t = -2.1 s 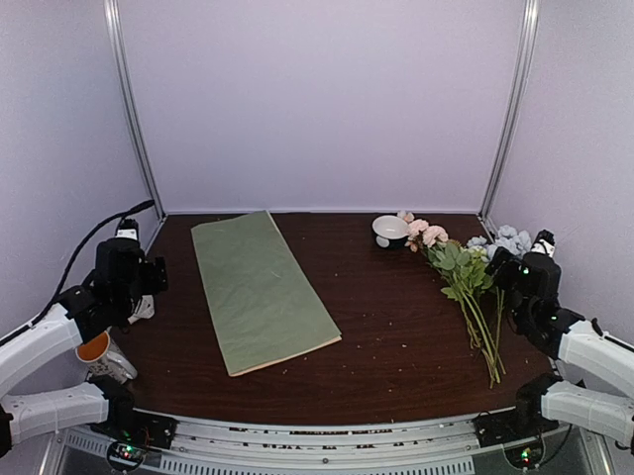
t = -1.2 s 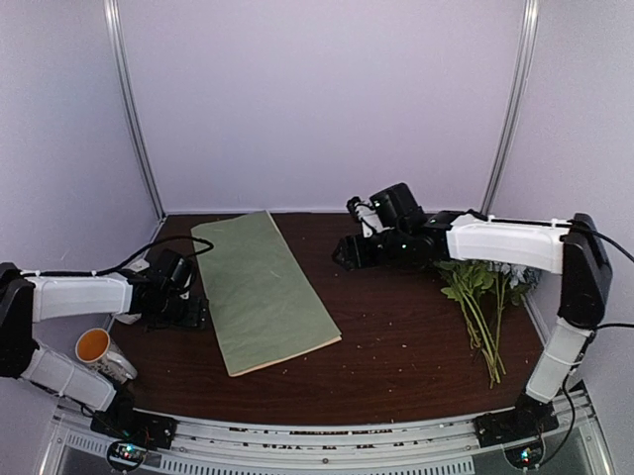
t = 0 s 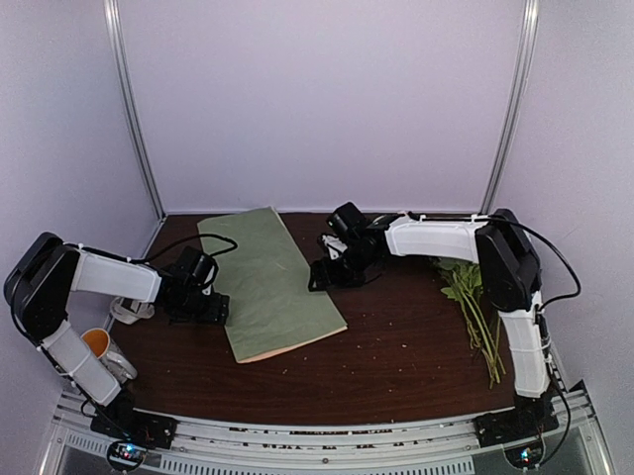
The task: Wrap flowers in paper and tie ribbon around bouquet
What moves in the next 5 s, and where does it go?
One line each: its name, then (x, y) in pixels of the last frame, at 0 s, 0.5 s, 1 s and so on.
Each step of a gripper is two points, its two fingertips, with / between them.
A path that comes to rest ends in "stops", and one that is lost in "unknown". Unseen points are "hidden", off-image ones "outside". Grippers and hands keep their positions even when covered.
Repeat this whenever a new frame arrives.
green and peach wrapping paper: (266, 286) (266, 284) (267, 280) (270, 276) (275, 271) (290, 268) (303, 273) (294, 289) (289, 305) (286, 316) (283, 319)
robot's left gripper: (200, 310)/(227, 314) (199, 309)/(227, 314) (193, 302)/(222, 309) (239, 284)/(261, 319) (259, 298)/(266, 317) (270, 304)/(270, 304) (259, 263)/(259, 263) (248, 279)/(248, 279) (240, 277)/(240, 277) (236, 273)/(236, 273) (234, 277)/(234, 277)
robot's right gripper: (310, 290)/(335, 288) (293, 294)/(314, 297) (298, 293)/(299, 293) (301, 265)/(302, 265) (303, 271)/(303, 271) (311, 260)/(326, 265) (361, 260)/(388, 273) (349, 276)/(376, 287) (335, 335)/(361, 319) (332, 360)/(349, 316) (339, 287)/(358, 248)

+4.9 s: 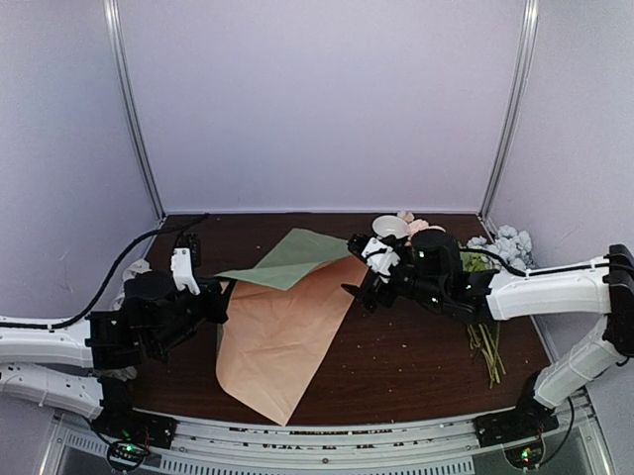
green and peach wrapping paper: (285, 318) (277, 325) (290, 302) (289, 268) (284, 263) (283, 277) (283, 290) (283, 301) (286, 309) (291, 314) (297, 320)
robot's left gripper: (234, 275)/(234, 275) (223, 278)/(223, 278) (223, 280)/(223, 280) (237, 278)/(237, 278) (220, 273)/(220, 273) (230, 292)/(230, 292) (207, 307)/(207, 307) (186, 320)/(186, 320) (185, 332)/(185, 332) (191, 335)/(191, 335) (178, 330)/(206, 307)
robot's right gripper: (341, 288)/(365, 249) (333, 253)/(334, 250) (342, 201)/(342, 200) (372, 168)/(372, 168) (305, 152)/(305, 152) (303, 147)/(303, 146) (267, 249)/(274, 220) (299, 184)/(333, 151) (395, 278)/(423, 270) (386, 294)/(413, 286) (403, 293)/(423, 287)

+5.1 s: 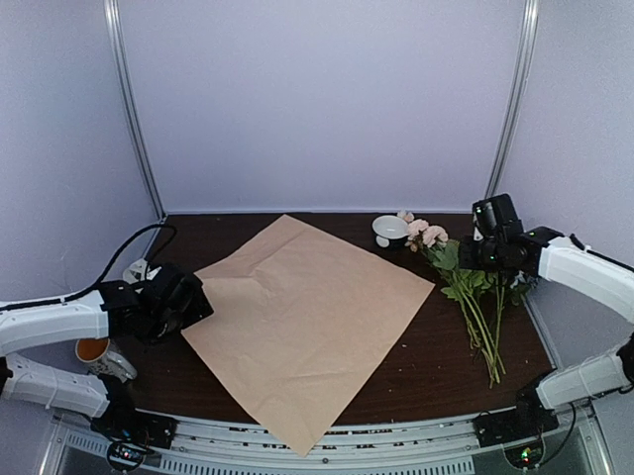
pale blue flower stem: (503, 267) (503, 267) (503, 267) (509, 197) (427, 132) (352, 120) (334, 146) (314, 195) (294, 244) (288, 257) (288, 257)
robot's left gripper: (171, 319)/(204, 300) (161, 322)/(198, 309) (191, 323)/(227, 324) (216, 311)/(249, 317) (311, 240)/(328, 272) (345, 244)/(354, 266) (346, 253)/(347, 254) (296, 300)/(298, 300) (281, 304)/(306, 296) (263, 282)/(292, 277) (249, 295)/(282, 293)
robot's right gripper: (457, 254)/(473, 256) (491, 288)/(513, 296) (497, 305)/(499, 305) (532, 242)/(533, 243) (395, 189)/(396, 189) (337, 199)/(337, 198) (339, 214)/(350, 202) (462, 260)/(479, 261) (471, 303)/(484, 303) (477, 306)/(478, 306) (497, 265)/(499, 264)

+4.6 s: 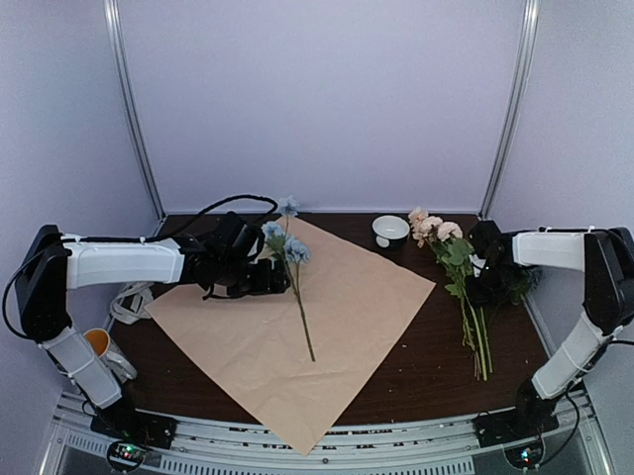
green and white flower bunch: (475, 275) (473, 275) (471, 275) (469, 275) (470, 277) (471, 278) (494, 227) (439, 202) (267, 261) (256, 282) (256, 282)
mauve rose stem: (462, 287) (457, 288) (452, 288) (447, 289) stops
robot's left gripper: (257, 287)/(289, 283) (248, 294)/(282, 292) (244, 291)/(279, 290) (243, 292)/(278, 291) (243, 292)/(277, 292) (242, 290)/(275, 291) (245, 295)/(278, 297) (238, 286)/(271, 288) (204, 298)/(238, 298) (199, 303)/(233, 308) (200, 293)/(234, 297)
robot's right gripper: (477, 302)/(478, 302) (499, 264)/(502, 263) (493, 278)/(494, 278) (469, 309)/(480, 308) (478, 293)/(493, 292) (487, 306)/(497, 305) (520, 268)/(521, 268) (420, 220)/(420, 220) (269, 279)/(274, 279) (360, 255)/(375, 254) (460, 282)/(479, 284)

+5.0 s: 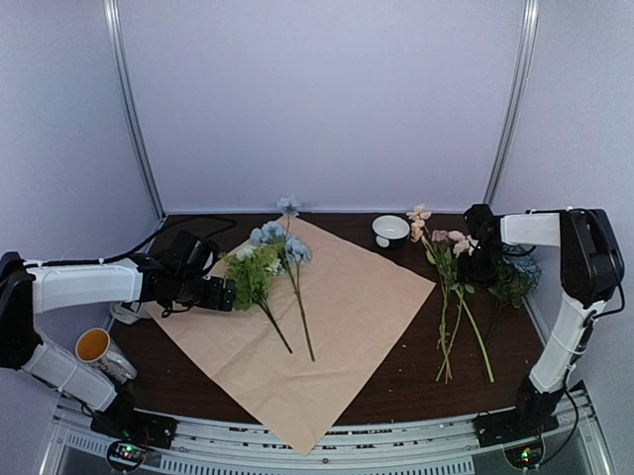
light pink flower stem: (462, 279) (463, 277) (405, 266) (348, 254) (290, 243) (287, 253) (286, 265) (285, 272) stops
mauve rose stem: (444, 291) (449, 291) (450, 291) (451, 292) (453, 292) (452, 292) (452, 293) (456, 271) (428, 211) (345, 160) (300, 153)
robot's left gripper: (200, 292)/(234, 296) (197, 289)/(232, 294) (196, 287)/(231, 293) (197, 279)/(232, 285) (191, 279)/(227, 284) (189, 280)/(224, 286) (192, 281)/(227, 288) (191, 280)/(226, 287) (214, 246)/(244, 257) (315, 244)/(325, 264) (300, 234)/(300, 235)
robot's right gripper: (460, 281)/(478, 284) (462, 282)/(471, 282) (486, 251)/(487, 251) (439, 179)/(440, 179) (291, 249)/(295, 250) (377, 234)/(398, 230) (443, 307)/(462, 303) (454, 310)/(454, 309) (442, 226)/(442, 226) (308, 212)/(308, 212) (322, 202)/(338, 196)

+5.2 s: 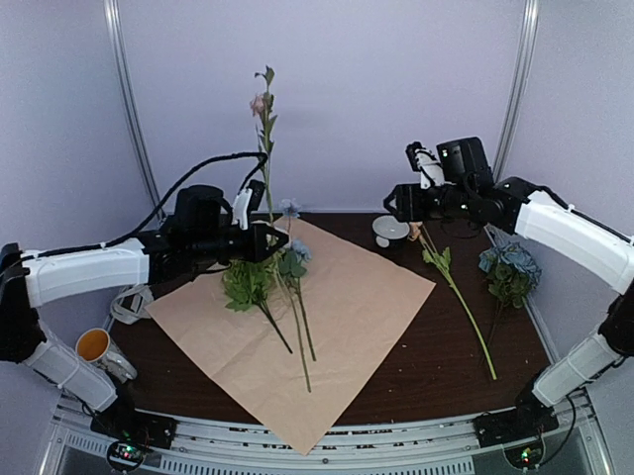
mauve rose stem: (269, 173) (289, 273) (322, 288) stops
peach flower stem: (447, 273) (447, 273) (447, 273) (386, 261) (325, 249) (306, 266) (309, 270) (310, 271) stops
dark blue rose bunch: (509, 280) (509, 280) (509, 280) (509, 280) (509, 280) (509, 280) (507, 280) (458, 260) (369, 225) (308, 210) (300, 239)
robot's left gripper: (288, 240)/(288, 240) (283, 300)/(303, 294) (267, 281)/(297, 271) (234, 261)/(269, 256) (195, 260)/(232, 254) (193, 262)/(230, 258) (193, 261)/(230, 260) (190, 267)/(227, 267) (188, 280)/(224, 280) (189, 300)/(221, 300) (192, 307)/(223, 307)
robot's right gripper: (385, 204)/(409, 203) (455, 294)/(479, 292) (463, 301)/(467, 301) (489, 227)/(489, 227) (318, 257)/(319, 257) (317, 261)/(335, 262) (485, 283)/(513, 293) (495, 309)/(499, 310) (448, 214)/(449, 214) (301, 270)/(312, 271) (320, 261)/(340, 260)

